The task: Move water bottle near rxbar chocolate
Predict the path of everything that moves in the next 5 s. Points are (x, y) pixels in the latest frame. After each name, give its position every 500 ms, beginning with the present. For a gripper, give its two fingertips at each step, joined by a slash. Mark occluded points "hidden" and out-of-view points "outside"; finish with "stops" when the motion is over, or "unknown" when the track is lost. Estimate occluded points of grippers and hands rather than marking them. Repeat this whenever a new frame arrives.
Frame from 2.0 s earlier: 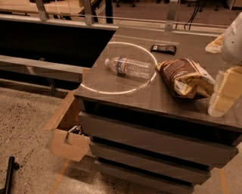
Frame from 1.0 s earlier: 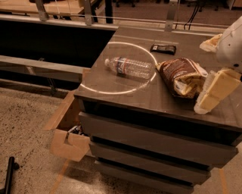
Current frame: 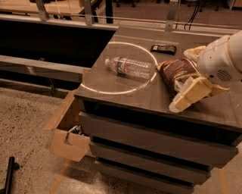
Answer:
robot gripper: (172, 110)/(185, 53) (165, 109)/(180, 55) (157, 109)/(176, 55) (146, 107)/(170, 57) (134, 105)/(163, 59) (130, 100)/(161, 58) (127, 95)/(160, 56) (126, 91)/(159, 54) (126, 89)/(157, 54) (126, 87)/(156, 54) (126, 86)/(155, 54)

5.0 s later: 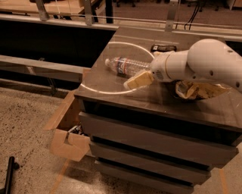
clear plastic water bottle: (130, 67) (130, 67) (129, 67) (129, 67) (128, 66) (131, 68) (138, 72) (153, 63) (173, 54) (190, 48) (199, 45)
robot gripper: (126, 86)/(155, 54) (126, 84)/(152, 56) (129, 78)/(144, 61) (131, 76)/(142, 62) (131, 75)/(141, 62) (134, 77)/(145, 64) (141, 81)/(153, 67) (154, 75)/(168, 61) (173, 67)/(190, 53) (189, 62)/(209, 48) (196, 59)/(217, 45)

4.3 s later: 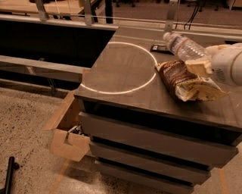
clear plastic water bottle: (187, 49) (196, 46) (204, 43) (208, 42) (203, 45) (200, 47) (200, 47) (197, 48) (194, 52) stops
robot gripper: (186, 63)/(206, 49) (194, 60)/(214, 46) (201, 57)/(223, 44) (205, 56)/(226, 43) (199, 56)/(219, 45) (196, 57)/(214, 46) (195, 56)/(213, 46) (192, 57)/(210, 48) (189, 59)/(207, 51) stops

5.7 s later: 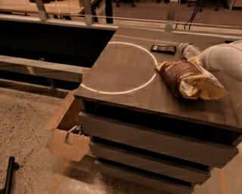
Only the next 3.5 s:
brown chip bag: (191, 80) (190, 86) (189, 89) stops
robot gripper: (188, 61)/(207, 54) (177, 65)/(213, 51) (175, 66)/(215, 50) (175, 66)/(215, 49) (176, 63)/(216, 46) (180, 56)/(219, 41) (189, 47)/(228, 34) (200, 42)/(238, 29)

